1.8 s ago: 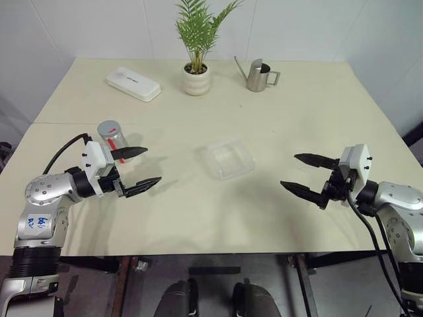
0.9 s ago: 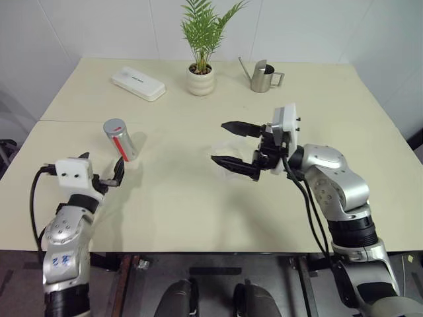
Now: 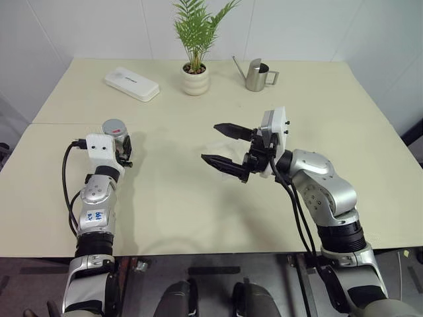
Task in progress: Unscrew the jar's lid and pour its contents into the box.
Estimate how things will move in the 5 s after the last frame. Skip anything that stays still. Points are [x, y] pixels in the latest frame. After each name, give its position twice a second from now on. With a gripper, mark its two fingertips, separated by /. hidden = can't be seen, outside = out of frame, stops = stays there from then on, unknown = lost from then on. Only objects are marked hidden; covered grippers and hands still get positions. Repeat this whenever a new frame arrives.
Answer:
silver jar with red stripe: [119, 142] [163, 139] [174, 147] [185, 156] [191, 161] [194, 166] [191, 163] [191, 160] [191, 158] [190, 161] [190, 161]
gray lid with red mark: [114, 128] [159, 123] [171, 130] [183, 138] [189, 143] [192, 148] [189, 145] [189, 142] [188, 139] [188, 143] [187, 143]
left gripper: [108, 134]/[128, 135] [157, 129]/[174, 137] [170, 137]/[184, 147] [183, 144]/[194, 157] [191, 148]/[201, 164] [196, 154]/[205, 173] [192, 151]/[202, 168] [193, 148]/[202, 164] [192, 146]/[202, 161] [192, 149]/[201, 166] [191, 149]/[200, 165]
right gripper: [213, 126]/[201, 156] [204, 124]/[188, 149] [194, 125]/[181, 147] [185, 126]/[173, 145] [182, 130]/[178, 152] [181, 134]/[185, 164] [182, 126]/[183, 163] [183, 121]/[181, 157] [194, 116]/[191, 150] [234, 110]/[227, 137] [182, 122]/[177, 156]

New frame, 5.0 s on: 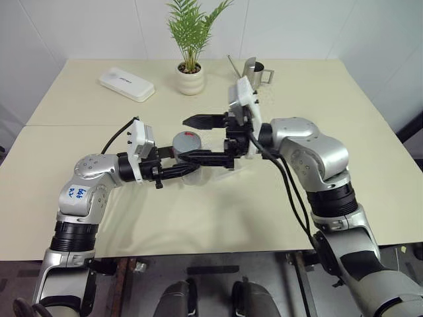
silver jar with red stripe: [190, 161] [190, 161] [190, 161] [190, 161] [190, 161] [190, 161] [190, 163] [190, 159] [193, 146] [202, 129] [215, 123]
gray lid with red mark: [187, 143] [188, 143] [188, 142] [188, 144] [188, 144] [188, 137] [242, 134] [295, 158] [307, 173] [311, 174] hidden
left gripper: [191, 149]/[200, 165] [192, 149]/[201, 165] [192, 149]/[202, 165] [192, 150]/[201, 166] [192, 150]/[201, 166] [192, 150]/[201, 166] [191, 153]/[200, 168] [192, 149]/[201, 164] [195, 136]/[204, 150] [203, 120]/[211, 133] [218, 117]/[226, 125]
right gripper: [182, 122]/[177, 156] [180, 121]/[172, 153] [189, 122]/[183, 153] [195, 124]/[192, 155] [185, 127]/[182, 158] [178, 125]/[175, 149] [236, 124]/[227, 139] [300, 145]/[281, 153] [300, 148]/[281, 163] [281, 136]/[266, 161] [280, 140]/[264, 163]

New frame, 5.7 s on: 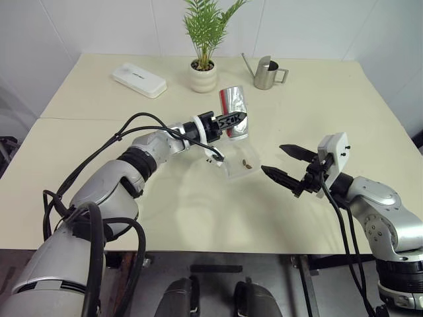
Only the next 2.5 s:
silver jar with red stripe: [234, 114] [187, 95] [87, 137] [82, 147] [86, 147] [79, 149]
left gripper: [240, 114]/[247, 114] [184, 85]/[199, 96] [79, 131]/[97, 132] [66, 141]/[100, 141] [57, 173]/[90, 186] [143, 158]/[157, 188]
right gripper: [279, 146]/[261, 166] [276, 149]/[259, 169] [266, 144]/[251, 166] [261, 145]/[247, 167] [274, 151]/[264, 178] [297, 154]/[286, 181]

